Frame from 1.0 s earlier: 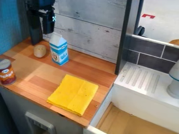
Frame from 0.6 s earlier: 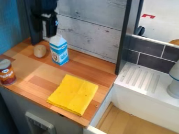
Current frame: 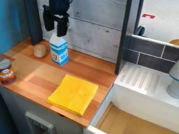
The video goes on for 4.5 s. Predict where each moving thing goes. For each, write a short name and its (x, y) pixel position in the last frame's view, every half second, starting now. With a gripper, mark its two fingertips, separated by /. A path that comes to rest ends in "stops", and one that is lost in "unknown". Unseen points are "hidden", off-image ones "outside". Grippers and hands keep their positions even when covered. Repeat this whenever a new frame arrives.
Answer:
blue and white milk carton: (59, 50) (59, 50) (59, 49) (70, 41) (82, 40) (94, 51) (98, 64) stops
black robot gripper: (50, 30)/(62, 36) (49, 34)/(62, 40) (50, 39)/(62, 44) (59, 32)/(72, 36) (70, 31)/(85, 36) (84, 42)/(98, 47) (89, 55)/(103, 61) (85, 50)/(100, 56) (69, 29)/(85, 33) (40, 16)/(57, 20)

